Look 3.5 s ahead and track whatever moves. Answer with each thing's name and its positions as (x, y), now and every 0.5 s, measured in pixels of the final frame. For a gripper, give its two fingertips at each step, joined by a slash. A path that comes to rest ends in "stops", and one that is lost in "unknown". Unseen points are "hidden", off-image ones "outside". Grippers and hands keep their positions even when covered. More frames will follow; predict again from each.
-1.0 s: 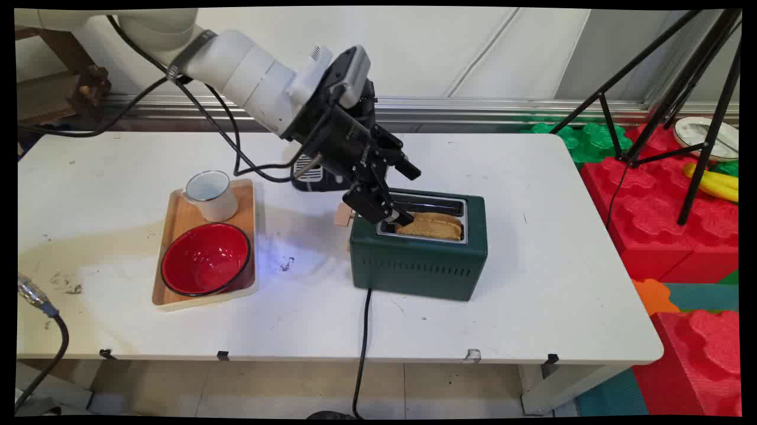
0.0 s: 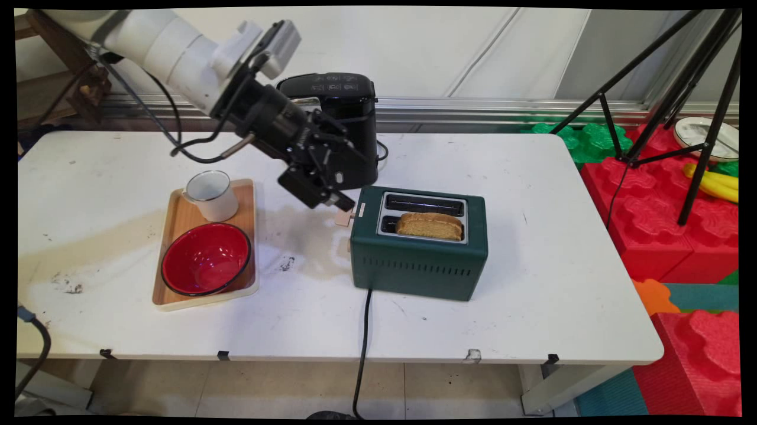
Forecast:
black robot gripper: (351, 205)/(361, 162) (328, 209)/(339, 169) (325, 204)/(335, 182) (331, 199)/(335, 194) (340, 205)/(343, 200) (345, 213)/(349, 208) (346, 219)/(349, 214) (347, 224)/(350, 219)

